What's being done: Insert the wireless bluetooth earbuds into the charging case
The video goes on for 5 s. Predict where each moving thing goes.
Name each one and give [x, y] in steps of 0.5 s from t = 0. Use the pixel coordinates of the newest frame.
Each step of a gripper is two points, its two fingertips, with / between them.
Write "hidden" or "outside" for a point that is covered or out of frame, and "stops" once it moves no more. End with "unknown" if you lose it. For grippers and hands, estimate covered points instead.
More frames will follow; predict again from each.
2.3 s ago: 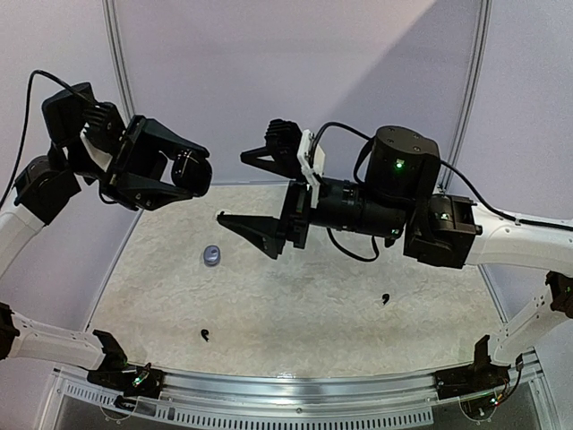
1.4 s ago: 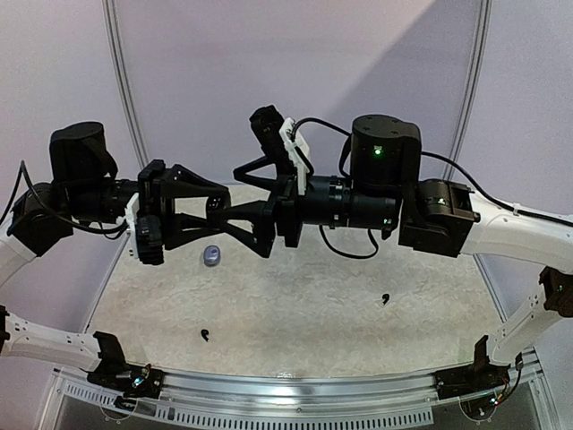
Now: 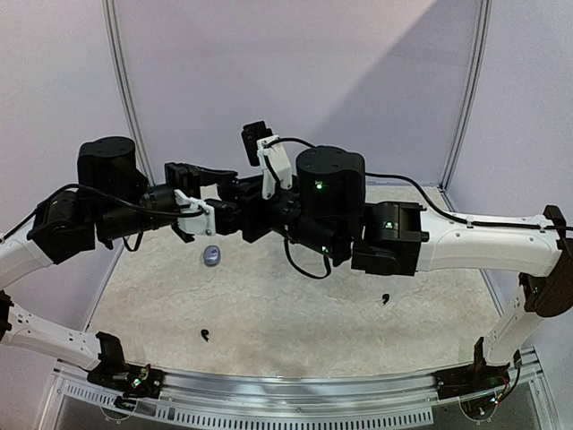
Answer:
black charging case: [230, 192] [238, 193] [246, 194] [236, 196] [234, 189] [235, 179] [234, 186] [234, 193] [235, 197] [236, 202] [239, 215]
robot's left gripper: [236, 176]/[237, 205] [224, 159]/[234, 223] [216, 189]/[215, 225] [233, 192]/[224, 216] [234, 189]/[226, 210] [235, 192]/[228, 213] [239, 198]/[235, 211] [240, 204]/[236, 215] [241, 207]/[237, 218] [241, 209]/[238, 220] [240, 216]/[239, 230]
robot's right gripper: [221, 189]/[233, 185] [231, 196]/[241, 191] [245, 200]/[248, 189] [231, 205]/[233, 191] [229, 195]/[232, 182] [229, 185]/[233, 172] [228, 194]/[231, 182] [229, 199]/[232, 187] [229, 204]/[233, 192] [228, 209]/[241, 180] [232, 222]/[248, 193]

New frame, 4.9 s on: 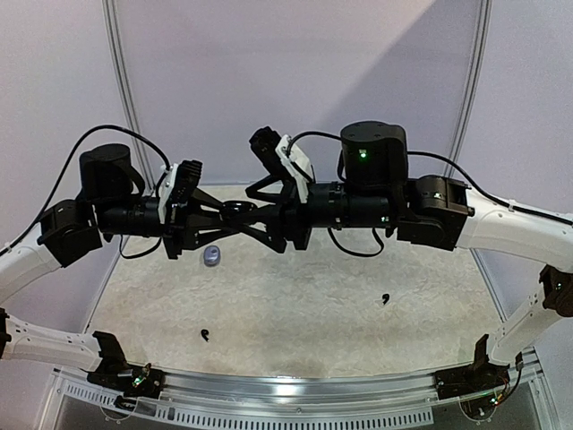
black charging case: [239, 214] [239, 222] [244, 235] [247, 251] [244, 254] [242, 258] [242, 261] [243, 265] [244, 268] stops
robot's left gripper: [240, 216]/[240, 230] [238, 228]/[237, 242] [241, 236]/[241, 249] [247, 258]/[248, 267] [243, 259]/[243, 269] [243, 261]/[242, 272] [241, 262]/[241, 274] [239, 270]/[239, 282] [244, 277]/[244, 286] [244, 279]/[245, 287] [240, 276]/[240, 285]
robot's right gripper: [232, 221]/[249, 192] [234, 219]/[251, 195] [238, 214]/[255, 194] [252, 162]/[273, 153] [242, 262]/[257, 225] [242, 265]/[260, 229] [244, 267]/[261, 234] [246, 256]/[265, 227] [242, 244]/[262, 219] [266, 204]/[298, 190] [367, 246]/[395, 249]

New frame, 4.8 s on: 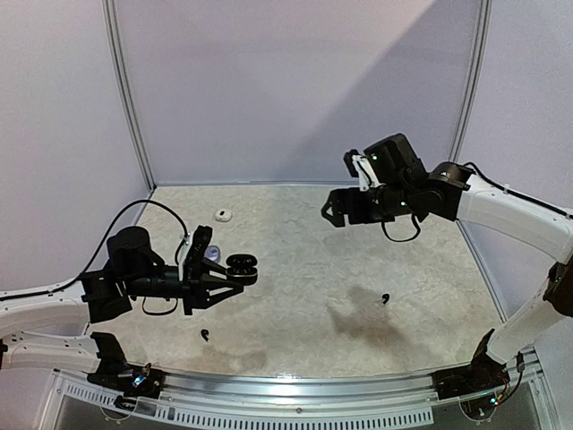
black earbud: [386, 298] [386, 298] [386, 298] [386, 298] [386, 298] [384, 299] [387, 300] [389, 301] [395, 302] stops
robot's right gripper: [324, 212]/[356, 210] [379, 277]/[400, 278] [382, 291]/[396, 292] [382, 292]/[392, 293] [382, 295]/[390, 295] [381, 299]/[388, 299] [382, 298]/[392, 298] [387, 301]/[399, 300] [392, 305]/[405, 303] [388, 304]/[400, 301] [389, 303]/[398, 301]

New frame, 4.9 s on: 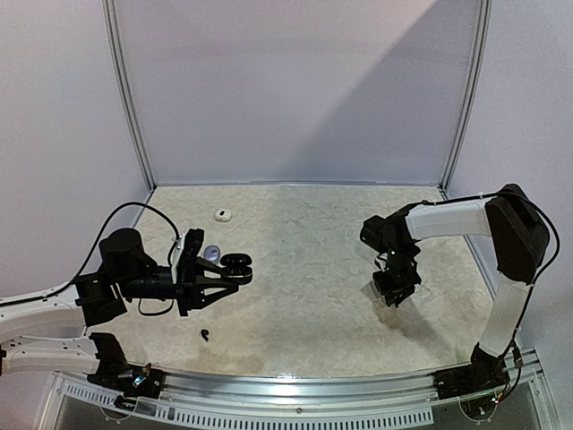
black charging case: [236, 269] [236, 269] [235, 264] [235, 260] [228, 229] [227, 226] stops
robot's left gripper: [237, 277]/[237, 287] [237, 279]/[237, 288] [236, 279]/[237, 289] [235, 270]/[237, 279] [229, 237]/[233, 246] [228, 234]/[232, 243] stops
robot's right gripper: [389, 303]/[398, 301] [388, 302]/[397, 299] [389, 301]/[394, 299] [347, 227]/[353, 226] [241, 190]/[248, 184] [226, 212]/[231, 204] [228, 211]/[233, 204] [234, 211]/[239, 205] [233, 214]/[239, 208] stops

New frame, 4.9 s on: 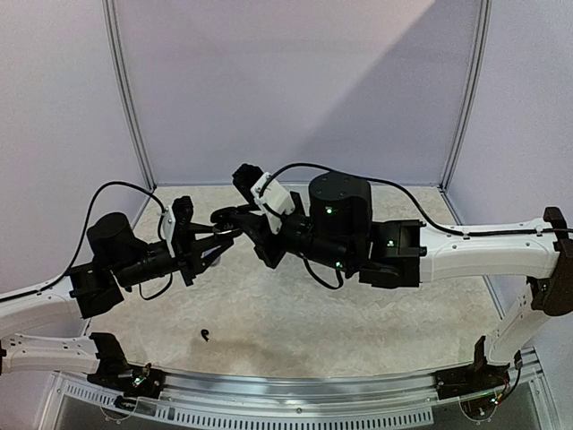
robot's right gripper: [234, 217]/[239, 211] [233, 216]/[238, 209] [234, 215]/[241, 207] [233, 213]/[239, 207] [230, 214]/[236, 208] [229, 214]/[236, 207] [229, 216]/[236, 208] [231, 215]/[240, 205] [302, 144]/[317, 142] [362, 236]/[380, 237] [356, 257]/[370, 257]

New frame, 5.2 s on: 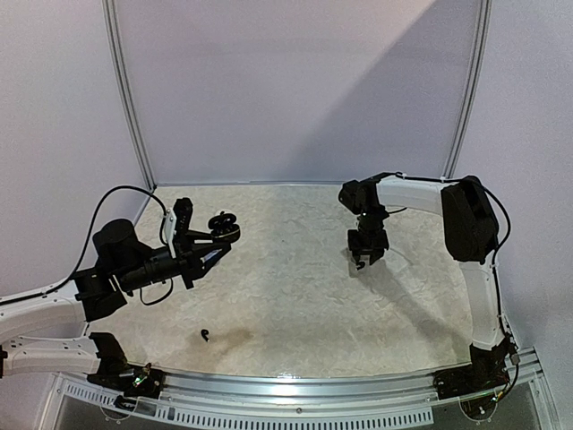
black earbud: [361, 265] [356, 269] [350, 273] [344, 281] stops
robot's right gripper: [359, 263]/[370, 263] [362, 264]/[369, 264] [350, 271]/[357, 270] [343, 283]/[352, 278] [342, 280]/[353, 275] [342, 275]/[352, 274] [343, 275]/[354, 274] [344, 278]/[351, 277] stops

